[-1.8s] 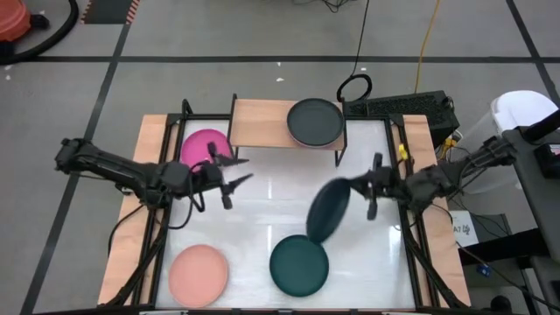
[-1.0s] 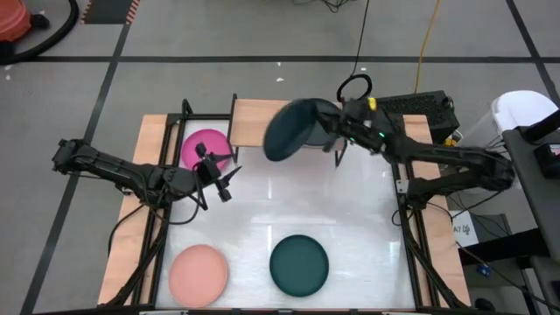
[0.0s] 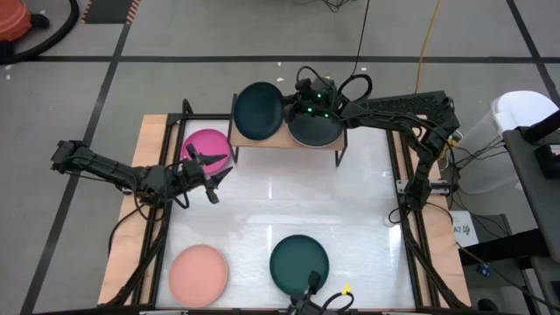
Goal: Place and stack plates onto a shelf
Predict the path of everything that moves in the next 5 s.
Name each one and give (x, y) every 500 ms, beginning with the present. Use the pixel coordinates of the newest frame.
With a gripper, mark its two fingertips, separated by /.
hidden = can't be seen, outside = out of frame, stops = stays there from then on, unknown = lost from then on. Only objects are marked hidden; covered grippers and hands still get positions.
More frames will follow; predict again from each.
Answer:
magenta plate: (206, 152) (206, 152) (206, 152) (206, 152) (206, 152) (206, 152) (206, 152) (206, 152) (206, 152) (207, 136) (209, 116)
robot's left gripper: (228, 156)/(233, 167) (228, 155)/(233, 166) (229, 157)/(234, 168) (229, 157)/(234, 168) (229, 158)/(235, 168) (223, 155)/(229, 160) (213, 169)/(218, 173) (212, 169)/(218, 176) (208, 168)/(216, 177) (213, 176)/(214, 176) (219, 171)/(219, 171)
robot's right gripper: (279, 98)/(279, 98) (280, 101)/(280, 101) (280, 101)/(282, 99) (280, 97)/(282, 94) (313, 143)/(313, 139) (341, 177)/(341, 172) (341, 184)/(340, 179) stops

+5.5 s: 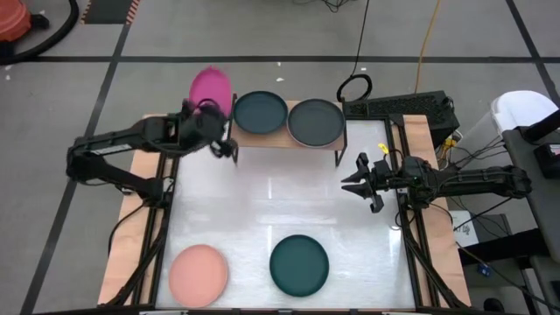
magenta plate: (211, 96) (244, 102) (263, 108) stops
robot's left gripper: (227, 120)/(227, 120) (269, 122)/(269, 122) (265, 130)/(265, 132) (257, 127)/(260, 135) (251, 117)/(257, 129) (259, 172)/(262, 186) (255, 184)/(257, 197) stops
robot's right gripper: (341, 186)/(340, 182) (341, 184)/(340, 180) (341, 185)/(340, 180) (341, 185)/(340, 180) (341, 189)/(339, 184) (341, 193)/(339, 188) (329, 207)/(329, 202) (305, 244)/(304, 240) (300, 233)/(300, 228) (302, 237)/(302, 233) (304, 237)/(304, 237)

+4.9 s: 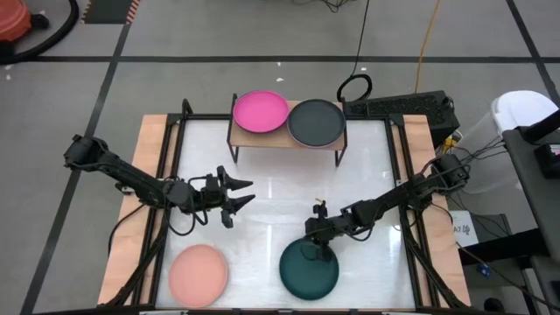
dark green plate: (309, 269) (292, 230) (276, 159) (262, 103) (261, 110) stops
light pink plate: (198, 276) (198, 276) (198, 276) (198, 276) (198, 276) (198, 276) (198, 276) (198, 276) (198, 276) (200, 276) (215, 271)
robot's left gripper: (253, 184)/(255, 196) (246, 181)/(248, 194) (224, 172)/(226, 184) (223, 176)/(223, 188) (226, 179)/(225, 191) (229, 182)/(228, 194) (244, 194)/(245, 206) (244, 220)/(245, 232) (220, 240)/(218, 251) (215, 241)/(212, 253) (215, 247)/(215, 247)
robot's right gripper: (304, 238)/(304, 238) (298, 201)/(298, 201) (305, 105)/(305, 105) (283, 84)/(283, 84) (282, 89)/(283, 88) (279, 109)/(281, 104) (323, 169)/(323, 163) (334, 191)/(334, 185) stops

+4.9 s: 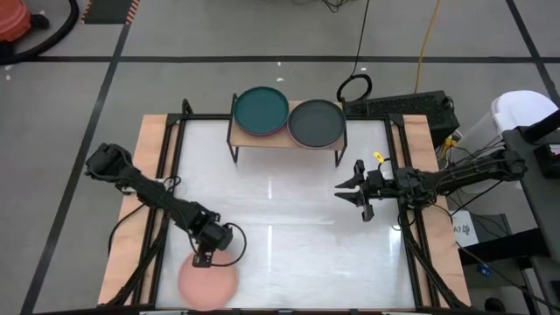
light pink plate: (207, 279) (244, 241) (253, 177) (262, 114) (262, 104) (261, 107) stops
robot's left gripper: (213, 249)/(213, 249) (243, 212)/(243, 212) (240, 99)/(240, 99) (242, 91)/(243, 91) (236, 97)/(239, 100) (236, 89)/(242, 94) (219, 107)/(223, 116) (226, 150)/(227, 159) (227, 158)/(228, 167) stops
robot's right gripper: (335, 193)/(334, 188) (334, 194)/(333, 188) (333, 192)/(333, 186) (333, 193)/(333, 187) (333, 193)/(333, 188) (334, 194)/(333, 188) (349, 191)/(348, 185) (351, 193)/(350, 187) (347, 195)/(346, 190) stops

